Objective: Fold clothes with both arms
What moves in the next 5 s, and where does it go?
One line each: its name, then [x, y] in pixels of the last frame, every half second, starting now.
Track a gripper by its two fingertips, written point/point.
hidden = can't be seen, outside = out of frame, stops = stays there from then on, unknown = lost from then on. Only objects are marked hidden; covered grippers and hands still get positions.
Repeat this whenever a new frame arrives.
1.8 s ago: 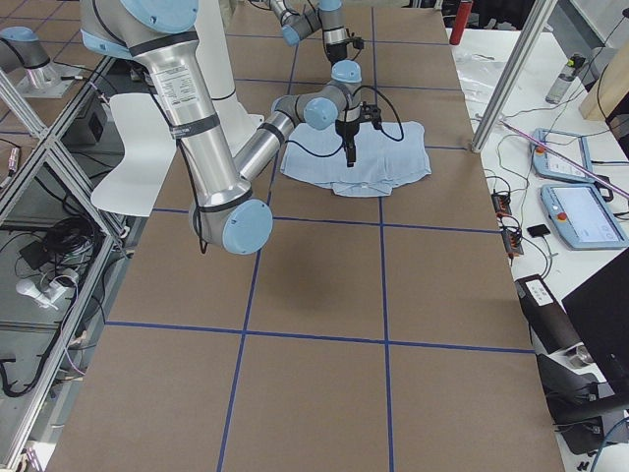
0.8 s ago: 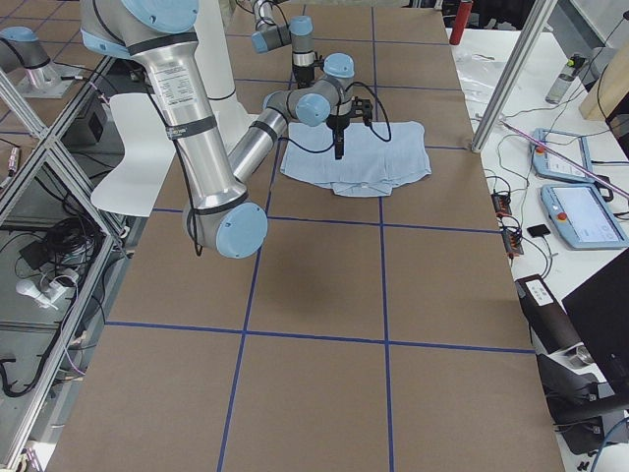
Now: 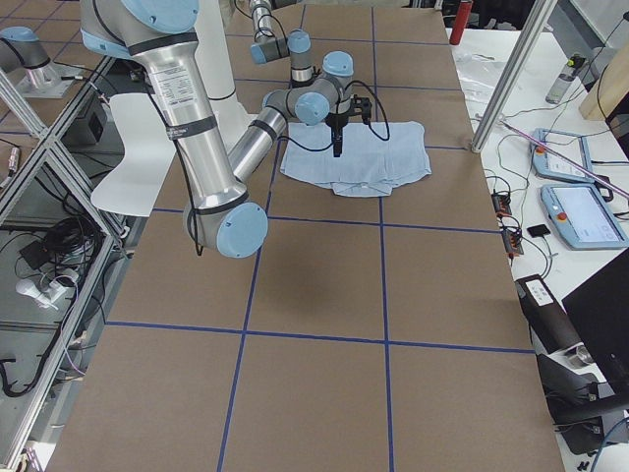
robot's left gripper: [303, 116]/[308, 125] [298, 120]/[303, 128] [293, 122]/[298, 130] [292, 123]/[296, 131] [292, 125]/[295, 131] [293, 125]/[295, 130] [294, 127]/[294, 128] stops
robot's right gripper: [335, 136]/[336, 156] [335, 136]/[336, 156] [335, 135]/[337, 155] [335, 135]/[337, 155] [335, 135]/[337, 155] [335, 136]/[337, 156] [335, 136]/[337, 156] [332, 134]/[331, 154] [315, 136]/[307, 153] [304, 144]/[291, 158] [302, 153]/[286, 164]

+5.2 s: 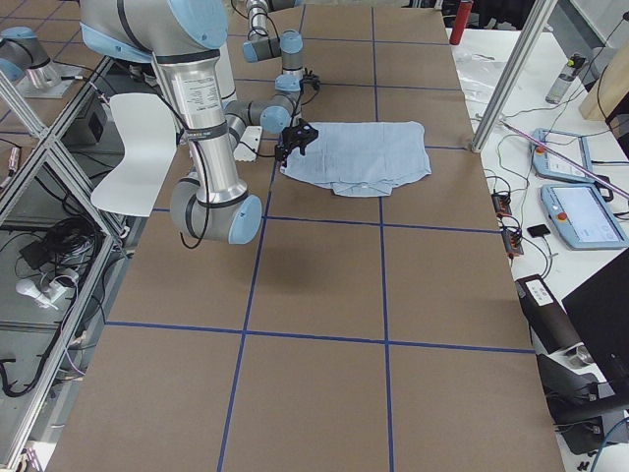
robot's left gripper: [295, 124]/[295, 124] [295, 125]/[295, 125] [295, 125]/[295, 125] [295, 125]/[295, 125] [295, 125]/[295, 125] [295, 125]/[295, 125] [295, 125]/[295, 125] [295, 125]/[295, 125] [295, 125]/[295, 125] [295, 124]/[295, 124] [292, 112]/[292, 112]
robot's right gripper: [301, 156]/[284, 167] [296, 160]/[280, 170] [293, 161]/[278, 171] [292, 162]/[277, 173] [291, 162]/[276, 173] [290, 163]/[275, 173] [289, 164]/[276, 173] [289, 165]/[280, 170] [288, 165]/[287, 166] [291, 158]/[290, 158] [288, 153]/[287, 153]

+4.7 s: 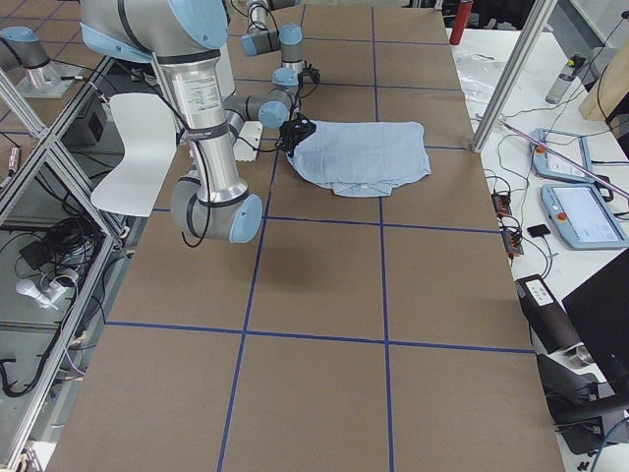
light blue shirt: [359, 155] [342, 152] [326, 149] [320, 150] [328, 152] [333, 152] [338, 151] [343, 150] stops
robot's left gripper: [295, 121]/[295, 121] [286, 101]/[286, 101] [274, 91]/[274, 91] [270, 86]/[270, 86] [302, 87]/[302, 87] [337, 94]/[337, 94] [352, 105]/[352, 105] [365, 110]/[365, 110] [371, 115]/[371, 115] [374, 114]/[374, 115] [379, 100]/[385, 107]
robot's right gripper: [291, 157]/[290, 157] [281, 145]/[280, 146] [259, 124]/[259, 125] [267, 120]/[266, 120] [303, 126]/[303, 126] [337, 134]/[337, 134] [358, 138]/[358, 138] [373, 146]/[373, 146] [379, 157]/[379, 157] [383, 155]/[378, 160] [390, 137]/[379, 152]

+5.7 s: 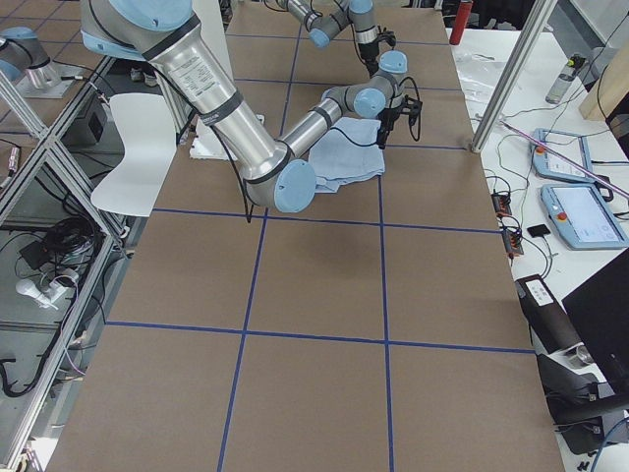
robot's left gripper: [373, 81]/[378, 89] [363, 66]/[368, 74] [358, 44]/[360, 52] [361, 13]/[358, 22] outside outside outside outside/[356, 0] outside/[354, 1] stops
robot's right gripper: [389, 131]/[381, 148] [392, 141]/[388, 159] [404, 171]/[403, 193] [399, 217]/[404, 243] [379, 261]/[387, 292] [366, 278]/[373, 311] [356, 284]/[361, 317] [350, 288]/[353, 322] [349, 300]/[349, 334] [354, 299]/[352, 333] [358, 295]/[354, 328]

